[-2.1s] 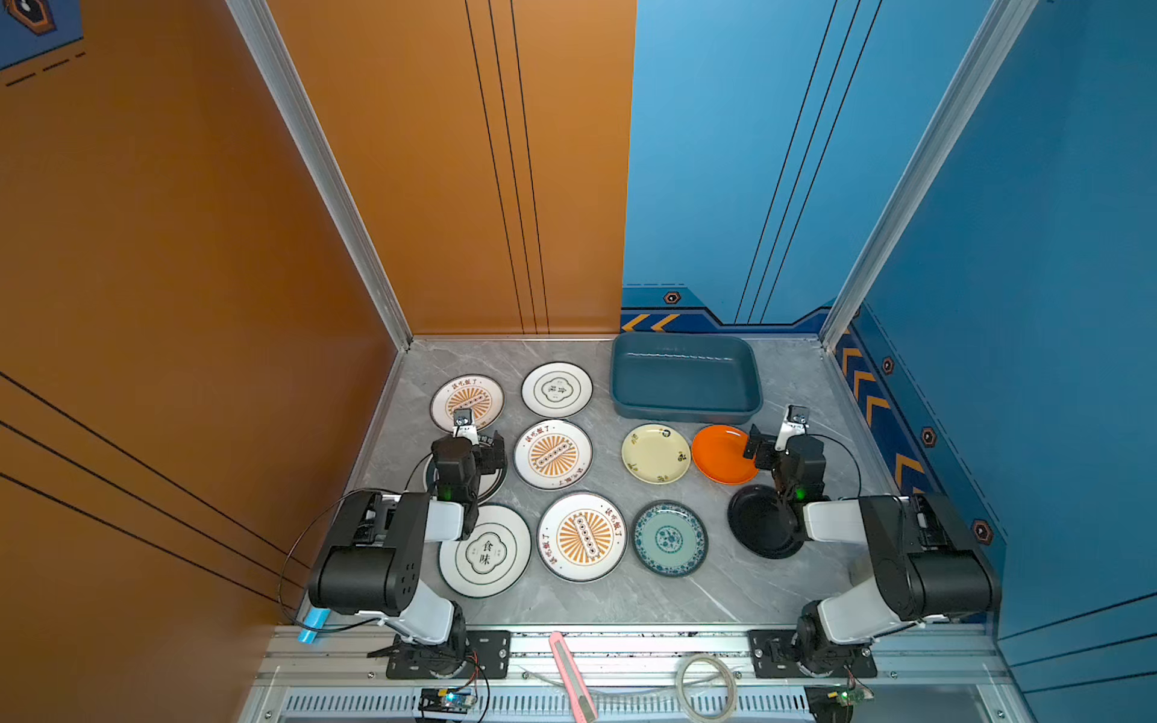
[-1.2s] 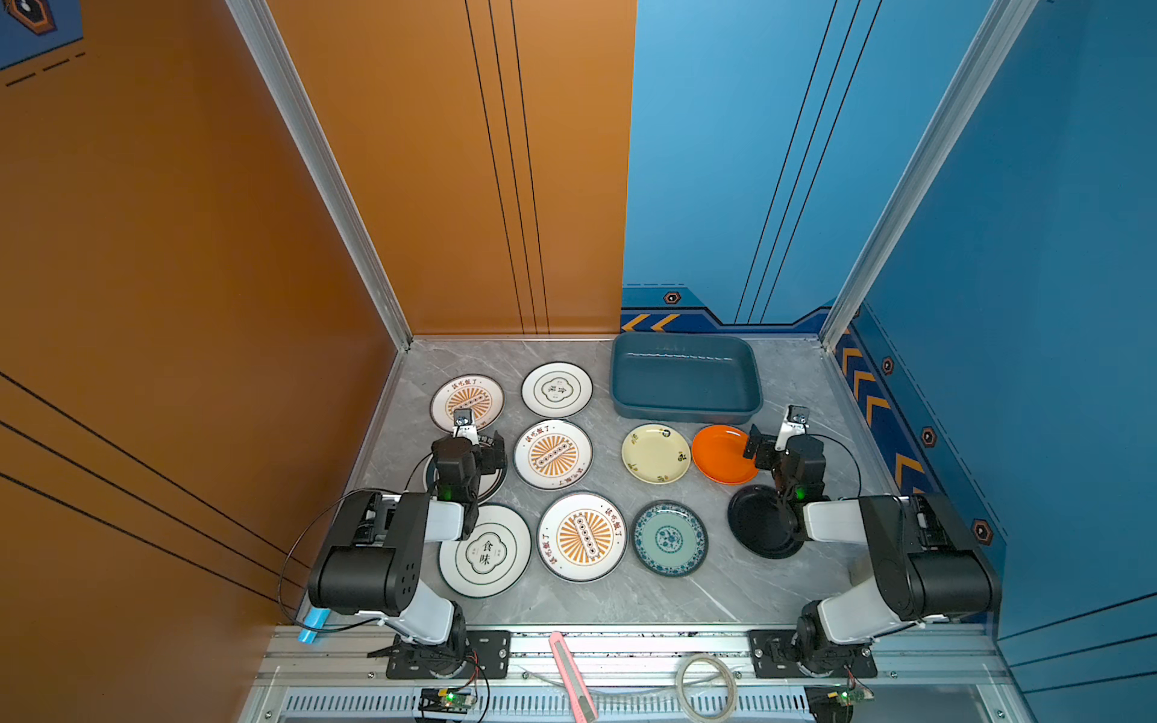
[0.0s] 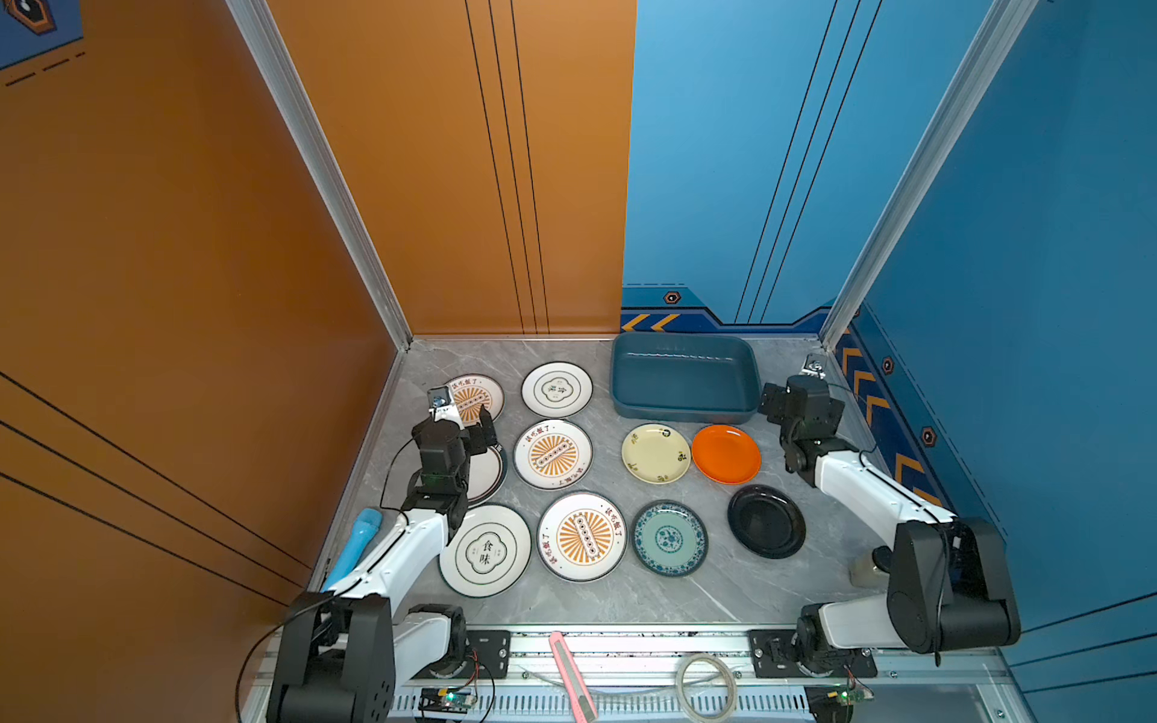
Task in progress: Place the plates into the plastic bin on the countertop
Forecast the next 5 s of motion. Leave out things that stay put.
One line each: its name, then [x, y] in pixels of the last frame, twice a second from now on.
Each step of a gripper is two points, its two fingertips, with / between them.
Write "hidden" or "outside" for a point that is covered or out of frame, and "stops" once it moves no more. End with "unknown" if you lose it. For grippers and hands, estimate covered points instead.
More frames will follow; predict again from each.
white plate with dark green rim: [465, 470] [465, 470] [465, 470] [465, 470] [465, 470] [465, 470] [467, 468] [473, 461] [475, 466] [498, 434] [549, 399]
robot's left gripper: [436, 417]/[483, 408] [408, 444]/[448, 412] [431, 482]/[457, 442] [429, 513]/[453, 471] [436, 527]/[452, 492] [439, 514]/[449, 492] [444, 500]/[447, 492] [448, 491]/[449, 488] [450, 490]/[451, 488] [451, 460]/[451, 459] [527, 417]/[528, 416]
robot's right gripper: [777, 388]/[825, 400] [807, 394]/[850, 425] [747, 413]/[787, 439] [733, 413]/[773, 437] [727, 417]/[765, 440] [726, 418]/[763, 440] [722, 421]/[758, 442] [718, 422]/[753, 443] [703, 412]/[737, 432] [650, 387]/[677, 406] [615, 376]/[633, 394]

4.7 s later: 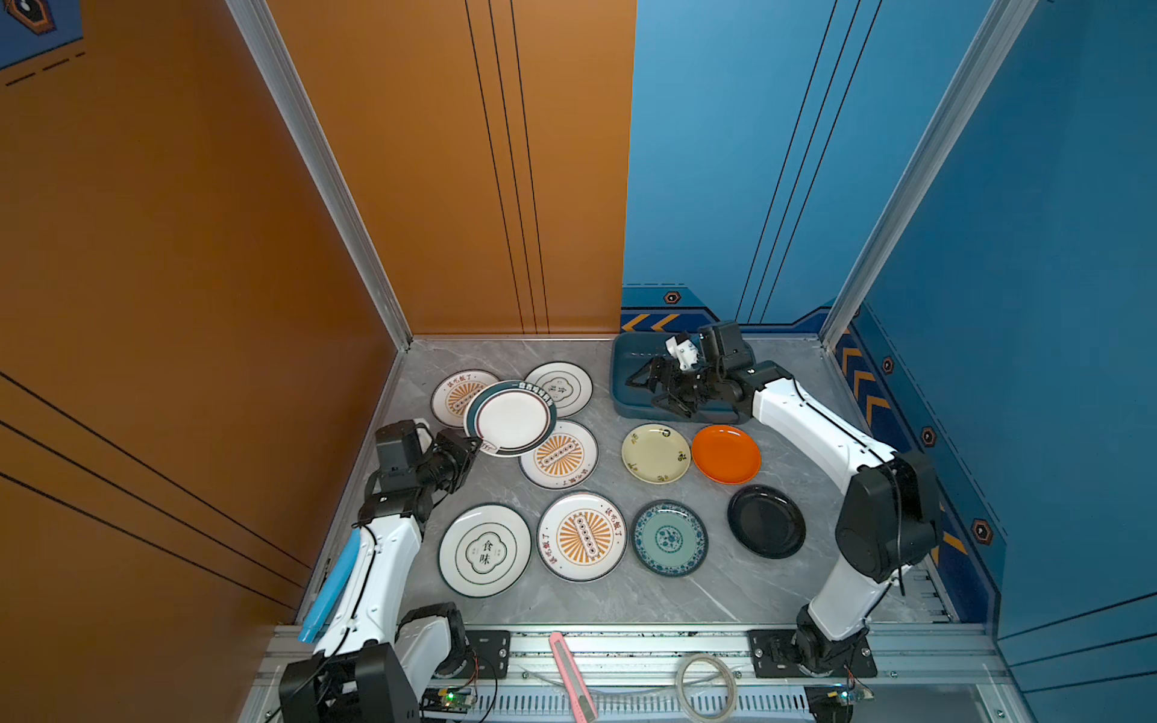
white plate with dark green rim: [510, 418] [574, 388] [607, 372] [640, 357] [670, 346] [666, 359] [662, 369] [655, 374] stops
robot's left gripper: [481, 442]/[481, 440] [544, 404]/[545, 403] [573, 387]/[574, 385] [575, 395]/[584, 384] [536, 418]/[560, 390] [503, 446]/[530, 417] [499, 457]/[527, 428] [502, 467]/[531, 440] [510, 470]/[536, 446] [522, 458]/[537, 444] [531, 455]/[534, 452]
robot's right gripper: [627, 383]/[650, 402] [613, 376]/[628, 392] [623, 380]/[628, 385] [636, 372]/[637, 373] [685, 354]/[687, 356] [679, 373]/[681, 375] [673, 376]/[675, 378] [664, 384]/[673, 396] [690, 385]/[705, 397] [721, 355]/[738, 368] [730, 373]/[745, 386]

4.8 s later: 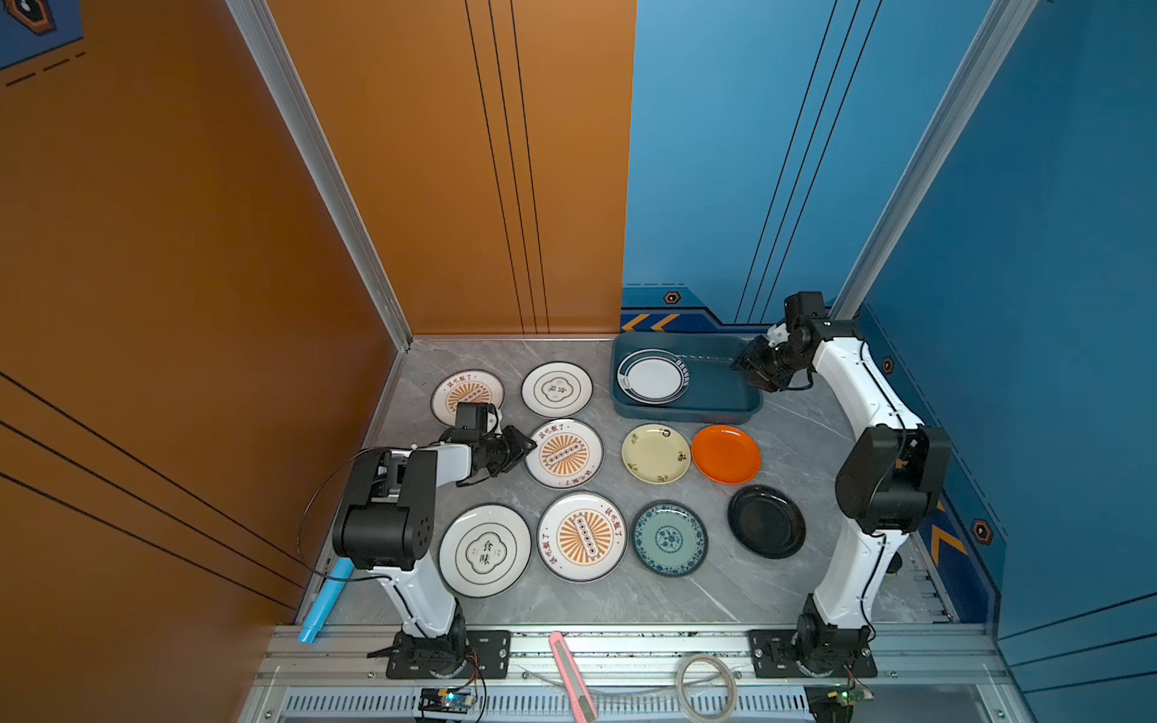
white plate with orange sunburst: [564, 452] [565, 452] [561, 448] [556, 427] [568, 400] [585, 389] [600, 380] [606, 378] [653, 342] [682, 347] [676, 359]
robot's left gripper: [527, 455]/[536, 447] [536, 458]/[538, 457] [521, 456]/[522, 455] [518, 429]/[519, 428] [528, 410]/[529, 408] [548, 400]/[549, 399] [562, 391]/[562, 389] [560, 395]/[570, 384] [533, 408]/[558, 382] [478, 438]/[503, 405] [467, 447]/[491, 412]
robot's right gripper: [731, 368]/[746, 381] [727, 368]/[742, 381] [691, 373]/[707, 387] [646, 377]/[664, 395] [619, 378]/[632, 395] [611, 381]/[619, 394] [614, 386]/[616, 390] [621, 384]/[623, 386] [664, 351]/[665, 353] [692, 355]/[694, 358] [693, 359]/[695, 362]

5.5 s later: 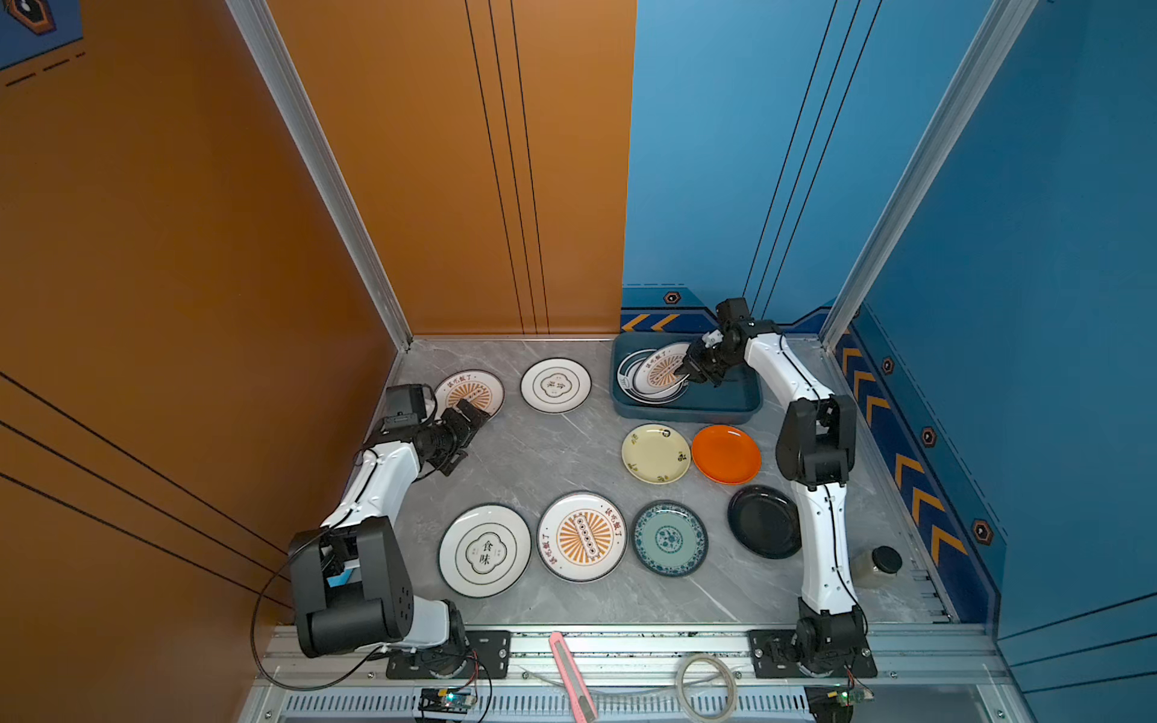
white plate with orange sunburst: [466, 398] [466, 398] [466, 398] [466, 398] [466, 398] [469, 393] [475, 391] [481, 392] [483, 391] [531, 385] [577, 379]
robot's left gripper: [464, 452]/[487, 416] [460, 449]/[481, 413] [457, 448]/[476, 411] [452, 456]/[468, 419] [454, 440]/[463, 412] [461, 425]/[465, 411] [466, 417]/[466, 414] [467, 420]/[468, 418] [454, 415]/[455, 413] [496, 408]/[496, 407] [544, 399]/[545, 397]
robot's right gripper: [677, 373]/[679, 375] [674, 374]/[680, 379] [680, 381]/[692, 391] [692, 365]/[705, 375] [714, 360]/[727, 370] [712, 360]/[724, 370] [711, 360]/[723, 370] [708, 360]/[720, 370] [673, 356]/[690, 373] [625, 355]/[639, 375] [618, 358]/[630, 374]

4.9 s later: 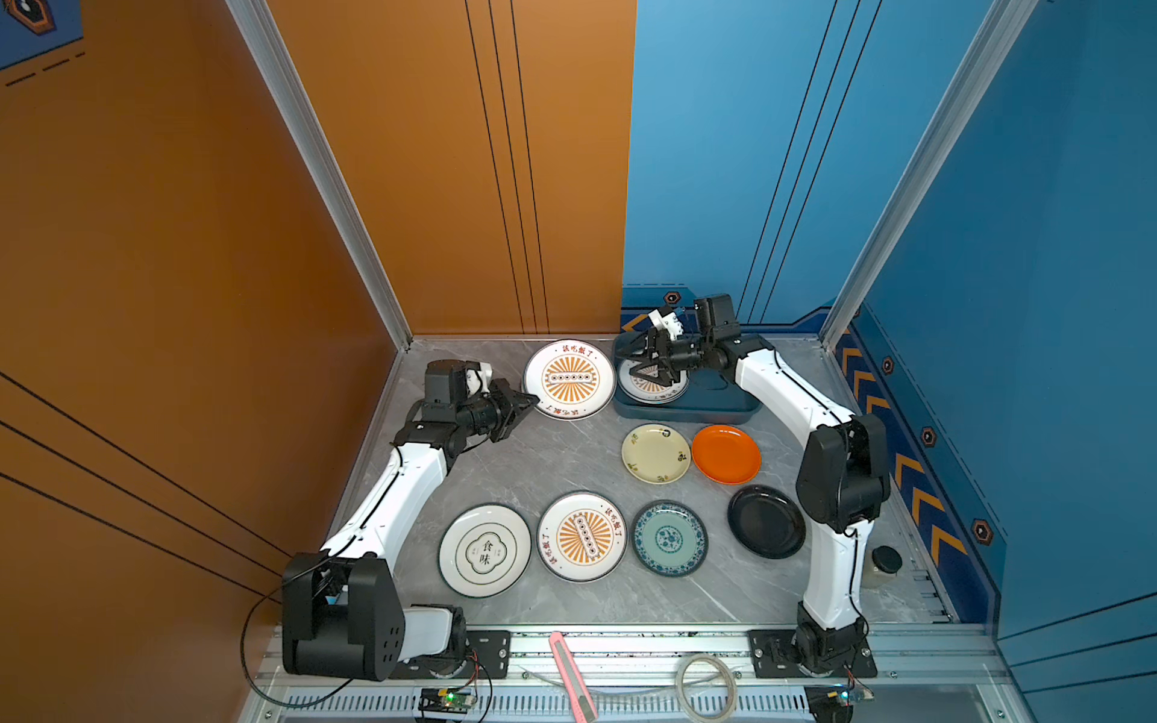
white plate with orange sunburst: [569, 380] [604, 375] [611, 368] [628, 362] [667, 350] [674, 361] [673, 372] [671, 372] [666, 375] [660, 376] [653, 372]
robot's left gripper: [537, 401]/[538, 399] [569, 394]/[570, 392] [577, 388]/[578, 387] [574, 402]/[594, 380] [526, 409]/[553, 381] [500, 439]/[527, 407] [501, 444]/[527, 412] [503, 437]/[528, 406] [505, 435]/[530, 404] [517, 432]/[542, 402] [523, 433]/[547, 403]
robot's right gripper: [618, 354]/[630, 372] [621, 370]/[628, 380] [625, 371]/[627, 374] [642, 364]/[644, 367] [684, 352]/[686, 355] [688, 363]/[690, 366] [686, 375]/[689, 378] [682, 374]/[685, 378] [682, 374]/[692, 384] stops

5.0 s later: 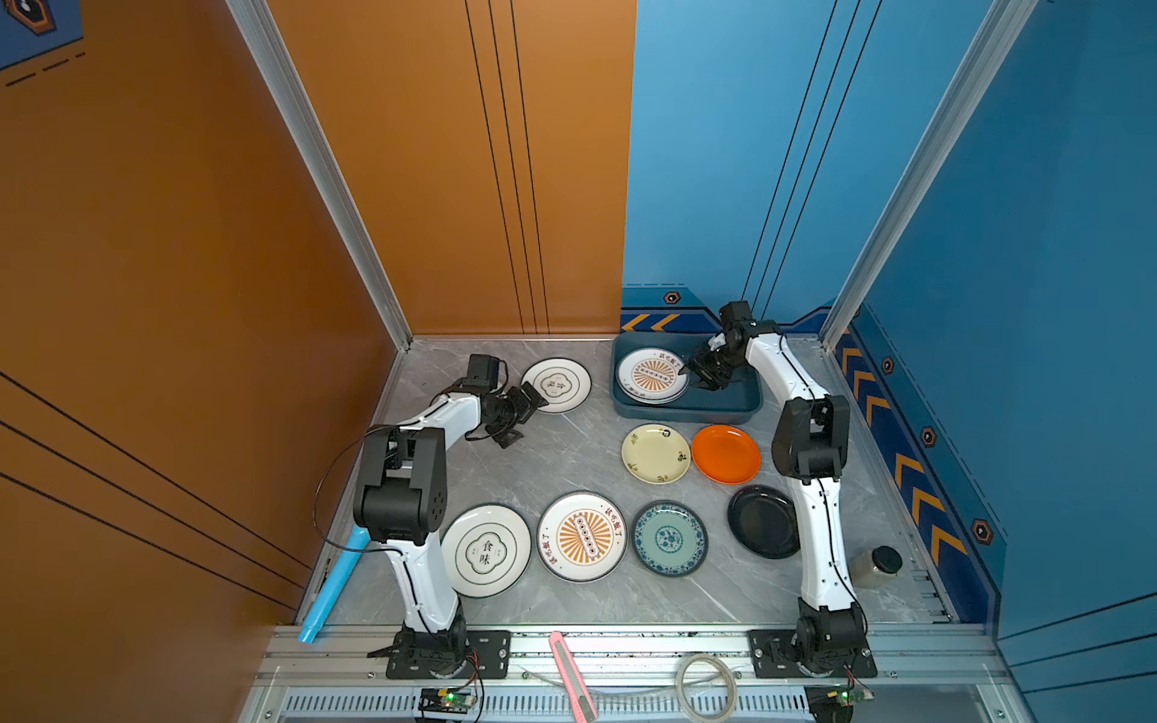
white plate with black characters: [555, 385] [557, 385] [560, 380] [563, 380] [552, 383] [560, 355] [584, 363] [613, 372] [629, 364] [646, 356] [665, 359]
robot's left gripper: [523, 433]/[547, 403] [530, 418]/[546, 395] [537, 402]/[542, 392] [541, 395]/[542, 394] [525, 397]/[526, 395] [530, 372]/[531, 370] [552, 379]/[553, 377] [577, 382]/[578, 380] [591, 368]/[592, 367] [593, 385]/[606, 372] [547, 411]/[575, 386]
robot's right gripper: [681, 373]/[693, 384] [723, 351]/[735, 363] [723, 350]/[735, 362] [722, 350]/[733, 362] [700, 331]/[716, 354] [663, 342]/[680, 365] [647, 355]/[661, 375] [641, 358]/[649, 371] [645, 366]/[646, 368] [659, 361]/[660, 362] [687, 359]/[688, 361]

